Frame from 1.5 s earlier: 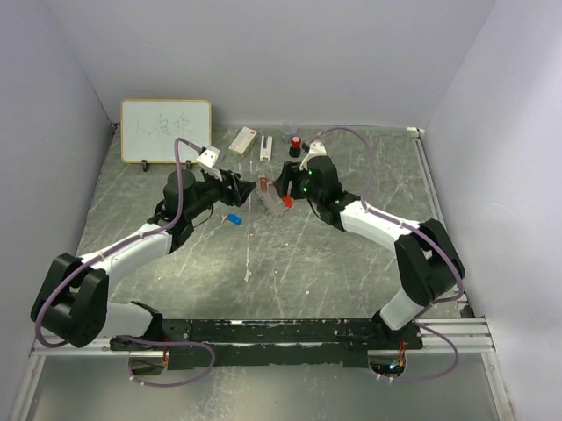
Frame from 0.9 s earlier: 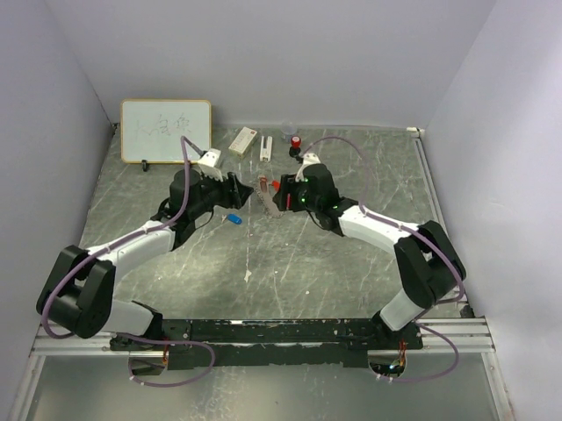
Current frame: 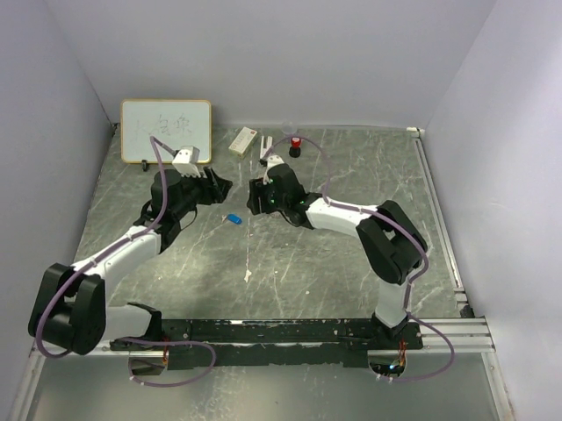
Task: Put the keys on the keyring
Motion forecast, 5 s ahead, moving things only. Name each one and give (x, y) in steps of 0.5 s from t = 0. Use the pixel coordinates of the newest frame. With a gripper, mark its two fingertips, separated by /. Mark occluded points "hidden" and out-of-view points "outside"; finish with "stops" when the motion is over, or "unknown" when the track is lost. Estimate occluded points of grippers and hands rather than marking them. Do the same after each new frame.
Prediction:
metal keyring holder with red handle: hidden hidden (278, 199) (278, 199) (278, 199) (278, 199) (278, 199) (268, 197) (264, 186) (267, 189) (234, 180)
key with red tag: hidden hidden hidden hidden hidden hidden hidden hidden (267, 202) (293, 223) (243, 209)
robot's left gripper: (214, 181)/(230, 182) (248, 192)/(260, 199) (268, 195)/(279, 206) (271, 204)/(281, 215) (275, 208)/(284, 219) (278, 206)/(285, 215) (281, 211)/(281, 211) (277, 191)/(277, 191) (255, 166)/(255, 166) (251, 167)/(251, 167) (228, 161)/(228, 161)
robot's right gripper: (249, 204)/(263, 200) (293, 193)/(310, 194) (306, 189)/(322, 191) (309, 188)/(325, 191) (311, 188)/(327, 190) (312, 188)/(328, 191) (312, 189)/(328, 191) (313, 186)/(328, 187) (315, 182)/(329, 183) (310, 185)/(324, 186) (279, 198)/(293, 196)

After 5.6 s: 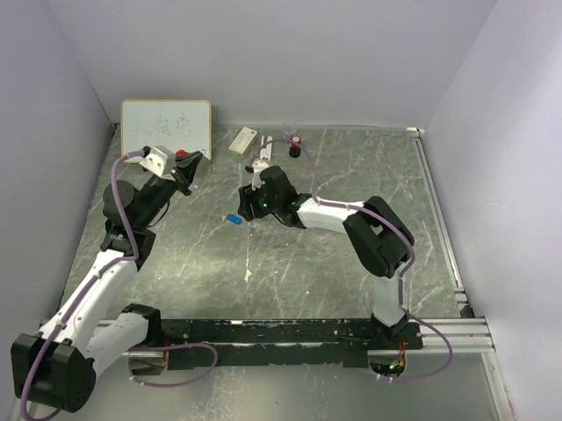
metal keyring holder with red handle: (192, 167) (208, 177) (202, 176) (206, 180) (205, 178) (219, 181) (231, 185) (253, 184) (252, 188) (246, 189) (260, 189)
key with red tag: hidden (232, 216) (224, 207) (239, 212) (227, 208) (245, 212) (222, 205) (278, 216) (262, 223) (230, 215) (276, 221)
key with blue tag: (234, 218) (234, 218) (234, 218) (236, 219) (239, 219) (262, 195) (290, 180) (289, 182) (285, 180) (277, 181) (272, 182)
robot's left gripper: (199, 152)/(199, 152) (193, 153)/(193, 153) (191, 153)/(191, 153) (190, 153)/(190, 153) (189, 154)/(189, 154) (206, 156)/(206, 156) (233, 167)/(233, 167) (242, 165)/(242, 165) (251, 170)/(251, 170) (254, 169)/(254, 169) (256, 166)/(256, 166)
robot's right gripper: (238, 212)/(250, 206) (228, 213)/(238, 208) (225, 214)/(232, 210) (225, 214)/(228, 212) (231, 215)/(231, 215) (258, 183)/(259, 183) (293, 169)/(293, 169) (290, 174)/(291, 173) (286, 171)/(287, 170) (277, 172)/(278, 171) (270, 174)/(271, 173)

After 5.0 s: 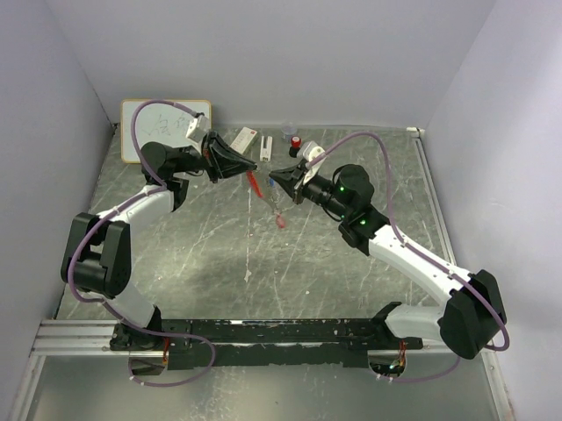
metal keyring holder with red handle: (261, 189) (266, 186) (263, 187) (259, 186) (261, 185) (254, 188) (261, 193) (258, 188) (258, 192) (263, 193) (271, 209)
key with red tag: (280, 222) (278, 220) (268, 224) (258, 216) (261, 215) (246, 217) (271, 228) (260, 211) (260, 225) (272, 224) (269, 232)
key with blue tag: (271, 182) (268, 180) (267, 180) (267, 179) (266, 179) (265, 179) (265, 176) (262, 173) (263, 172) (267, 172) hidden
robot's right gripper: (270, 173)/(270, 172) (267, 171)/(268, 170) (266, 171)/(267, 170) (265, 170)/(266, 169) (265, 170)/(266, 169) (265, 169)/(265, 168) (264, 165)/(264, 164) (260, 162)/(261, 161) (261, 160)/(261, 159) (264, 160)/(265, 160) (267, 158)/(268, 157)

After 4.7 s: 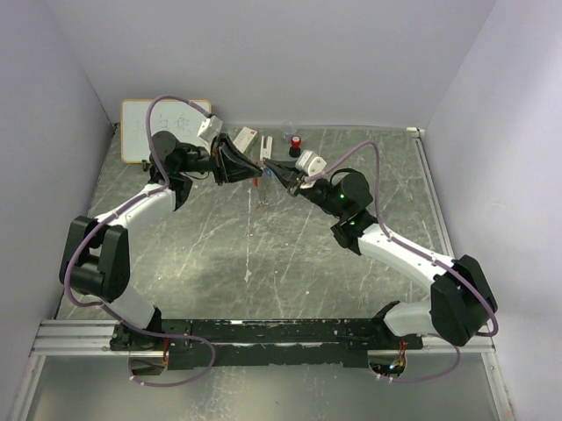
metal keyring holder with red handle: (260, 187) (281, 230) (303, 242) stops
key with red tag: (263, 203) (275, 257) (292, 266) stops
key with blue tag: (268, 172) hidden (324, 224) hidden hidden hidden hidden hidden (326, 226) stops
robot's left gripper: (262, 172)/(262, 174) (259, 160)/(261, 167) (257, 159)/(259, 166) (257, 166)/(261, 173) (267, 173)/(271, 180) (280, 189)/(283, 196) (284, 194)/(287, 201) (285, 195)/(289, 202) (290, 200)/(294, 207) (290, 200)/(293, 207) (292, 206)/(296, 212)
robot's right gripper: (265, 160)/(265, 159) (269, 157)/(269, 156) (281, 163)/(281, 162) (303, 184)/(315, 183) (314, 214)/(330, 216) (316, 230)/(329, 231) (318, 233)/(327, 234) (319, 229)/(333, 232) (320, 222)/(335, 226) (311, 216)/(325, 220) (315, 211)/(329, 215)

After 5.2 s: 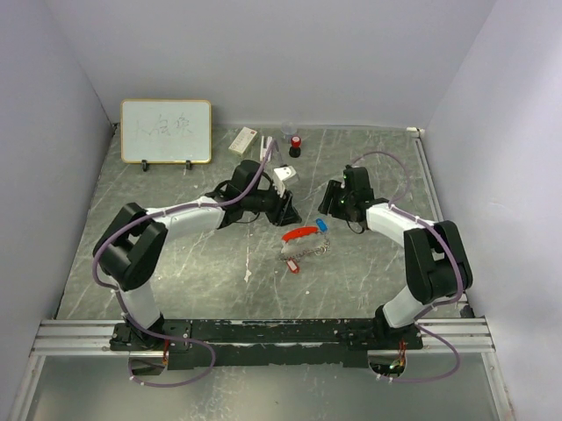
robot's left gripper: (297, 213)/(301, 220) (294, 205)/(301, 213) (285, 199)/(294, 208) (282, 197)/(291, 206) (280, 196)/(289, 205) (280, 197)/(289, 205) (281, 196)/(290, 205) (281, 196)/(290, 205) (287, 202)/(295, 211) (320, 219)/(328, 227) (325, 228)/(333, 235)
robot's right gripper: (320, 209)/(334, 213) (315, 213)/(330, 213) (313, 223)/(329, 221) (316, 223)/(325, 223) (318, 221)/(323, 221) (319, 215)/(324, 215) (316, 222)/(329, 221) (317, 231)/(331, 231) (326, 222)/(339, 224) (351, 188)/(365, 195) (362, 177)/(377, 185)

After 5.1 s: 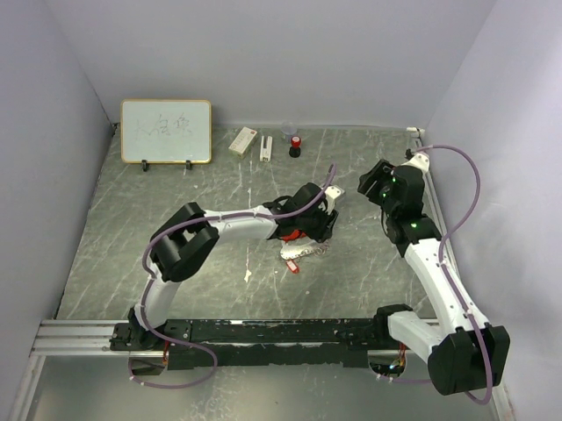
metal keyring holder with red handle: (304, 242) (303, 243) (302, 244) (301, 244) (299, 244) (288, 243) (280, 242) (278, 239) (275, 237) (282, 223) (266, 219)
key with red tag: (292, 266) (292, 266) (292, 266) (292, 266) (290, 266) (285, 266) (281, 267) (279, 268) (277, 269) (272, 254) (268, 250)
robot's left gripper: (323, 229)/(332, 237) (320, 231)/(329, 238) (322, 232)/(329, 238) (324, 235)/(329, 239) (326, 237)/(326, 237) (314, 227)/(314, 227) (307, 228)/(307, 228) (300, 224)/(300, 224) (291, 216)/(291, 216) (277, 205)/(277, 205) (265, 206)/(265, 206)
robot's right gripper: (363, 177)/(378, 184) (365, 177)/(381, 184) (367, 177)/(383, 184) (368, 176)/(384, 184) (368, 177)/(384, 185) (366, 181)/(382, 188) (360, 188)/(376, 194) (349, 194)/(364, 198) (336, 203)/(350, 205) (319, 211)/(333, 212) (315, 212)/(329, 212)

